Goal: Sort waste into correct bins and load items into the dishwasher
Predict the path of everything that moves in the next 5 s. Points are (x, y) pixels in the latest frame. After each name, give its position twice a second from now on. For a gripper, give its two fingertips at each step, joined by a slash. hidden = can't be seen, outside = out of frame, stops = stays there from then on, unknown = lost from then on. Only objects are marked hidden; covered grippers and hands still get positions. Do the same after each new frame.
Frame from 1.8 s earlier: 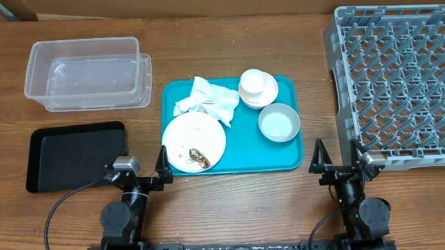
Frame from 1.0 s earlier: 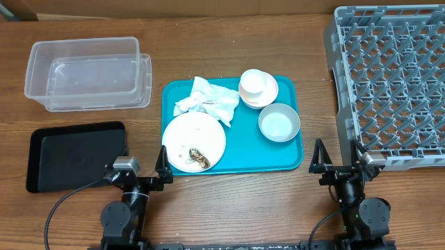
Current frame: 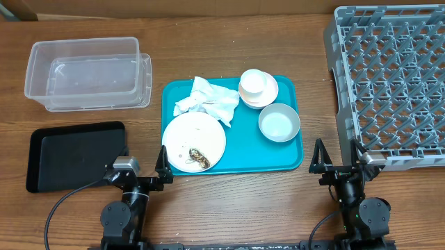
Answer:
robot's left gripper: (128, 147)/(163, 146) (128, 147)/(163, 146) (128, 147)/(163, 146) (128, 147)/(163, 146) (152, 139)/(174, 149) (151, 136)/(181, 139) (188, 108)/(216, 108) (166, 92)/(202, 96) (193, 97)/(212, 101) (200, 99)/(210, 100) (205, 87)/(205, 87)

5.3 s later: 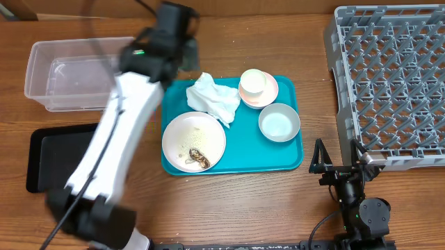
robot's left gripper: (175, 51)/(176, 51) (90, 55)/(92, 54) (83, 52)/(90, 48) (97, 89)/(104, 86) (84, 118)/(97, 110) (99, 138)/(116, 124) (104, 136)/(122, 121) (112, 135)/(122, 127) (115, 133)/(115, 133) (93, 92)/(93, 92) (88, 76)/(104, 60)

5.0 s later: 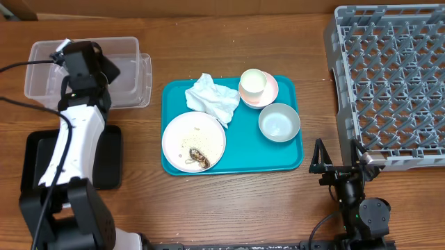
robot's left gripper: (88, 76)/(104, 60) (78, 127)/(105, 103) (105, 146)/(105, 146) (112, 150)/(112, 150) (121, 147)/(121, 147) (113, 135)/(115, 134) (148, 98)/(166, 90) (181, 92)/(210, 90) (181, 91)/(205, 83) (176, 94)/(199, 86) (188, 102)/(201, 96)

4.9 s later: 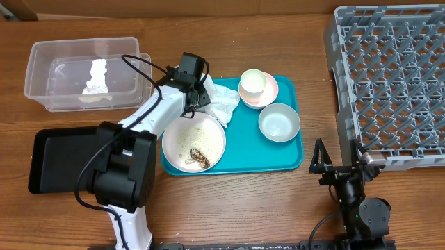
large crumpled white napkin: (215, 100) (216, 101) (214, 101) (193, 94) (162, 84) (122, 75) (111, 81) stops
robot's left gripper: (187, 104)/(201, 97) (195, 94)/(195, 94) (196, 95)/(196, 95) (179, 59)/(179, 59) (151, 48)/(151, 48) (81, 45)/(81, 45) (75, 56)/(89, 36) (158, 54)/(179, 36) (196, 85)/(225, 76) (188, 100)/(216, 93) (188, 106)/(212, 99)

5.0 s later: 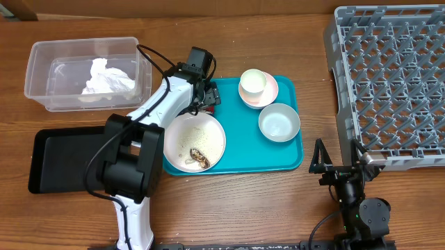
red snack wrapper: (193, 101) (196, 103) (175, 69) (110, 52) (88, 79) hidden hidden (79, 90) stops
robot's left gripper: (188, 106)/(212, 99) (200, 102)/(200, 102) (187, 66)/(187, 66) (94, 45)/(97, 43) (73, 74)/(101, 50) (106, 83)/(133, 59) (140, 114)/(178, 100) (196, 129)/(223, 124) (208, 143)/(232, 143) (211, 134)/(230, 136) (213, 134)/(227, 135)

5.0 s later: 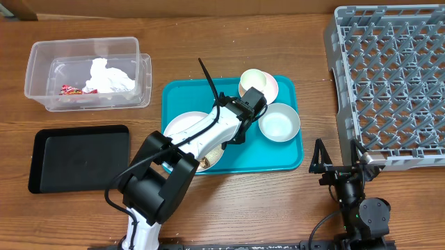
white plate: (194, 142) (191, 140) (188, 135) (171, 134) (149, 132) (115, 129) (104, 133) (101, 134) (94, 131) (93, 130) (104, 131)
brown food scrap: (199, 158) (195, 156) hidden hidden hidden (116, 149) (101, 154) (97, 159) (87, 164) (81, 167) (81, 167)
white rice: (195, 143) (192, 141) (189, 138) (172, 137) (149, 135) (114, 136) (97, 147) (93, 156) (91, 158) stops
robot's left gripper: (213, 134)/(227, 135) (217, 136)/(220, 136) (218, 134)/(218, 134) (211, 132)/(211, 132) (176, 123)/(176, 123) (137, 102)/(138, 102) (121, 102)/(121, 102) (105, 103)/(106, 103) (77, 109)/(77, 108) (74, 103)/(74, 103) (78, 107)/(78, 107)

